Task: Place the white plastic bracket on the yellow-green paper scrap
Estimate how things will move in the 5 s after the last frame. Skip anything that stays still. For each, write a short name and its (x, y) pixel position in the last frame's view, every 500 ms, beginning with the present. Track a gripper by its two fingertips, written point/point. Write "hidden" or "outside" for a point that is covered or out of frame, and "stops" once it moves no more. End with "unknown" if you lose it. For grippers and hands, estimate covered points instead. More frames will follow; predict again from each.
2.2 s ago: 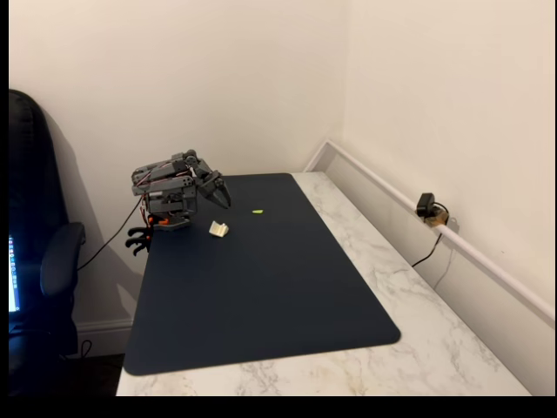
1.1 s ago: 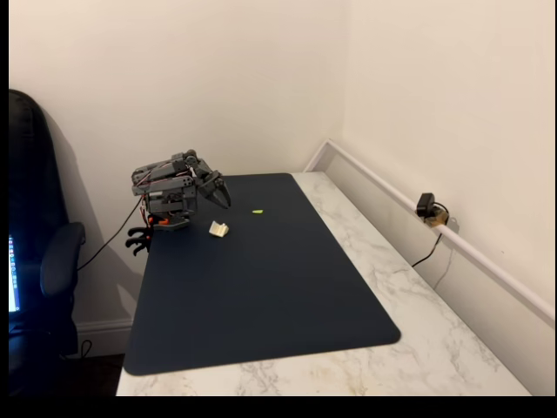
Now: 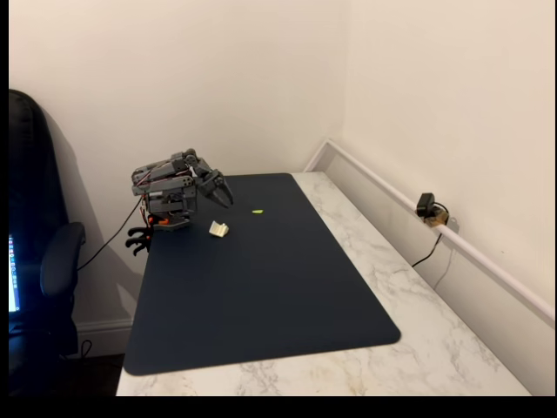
grey robot gripper: (228, 207)/(232, 204) (229, 187)/(232, 184) (229, 184)/(232, 181) (231, 191)/(236, 189) (230, 198)/(236, 196) (221, 209)/(235, 207) (212, 220)/(234, 217) (208, 226)/(231, 223) (209, 229)/(231, 226) (210, 231)/(232, 228) (211, 233)/(225, 231)

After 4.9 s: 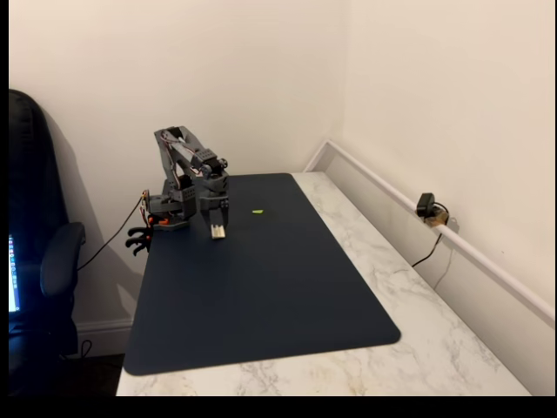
white plastic bracket: (218, 232) (218, 228) (229, 215) (247, 196) (257, 192) (262, 193) (260, 201) (259, 206) stops
grey robot gripper: (211, 233)/(225, 231) (211, 229)/(225, 227) (223, 217)/(236, 214) (242, 200)/(254, 197) (252, 195)/(262, 192) (257, 196)/(266, 192) (255, 206)/(264, 200) (254, 207)/(263, 202) (256, 194)/(261, 190) (256, 188)/(259, 185) (253, 191)/(255, 189)

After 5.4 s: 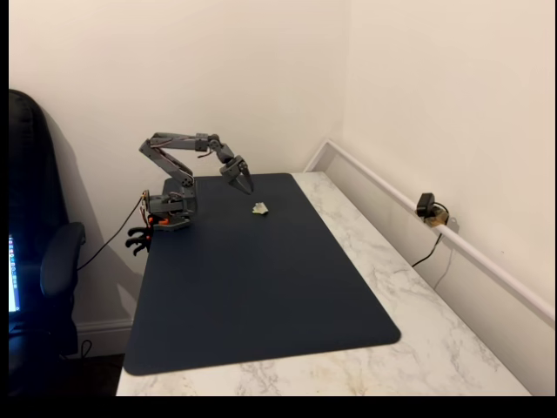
grey robot gripper: (251, 194)/(252, 192) (244, 201)/(245, 198) (238, 204)/(240, 201) (235, 206)/(237, 203) (232, 207)/(234, 205) stops

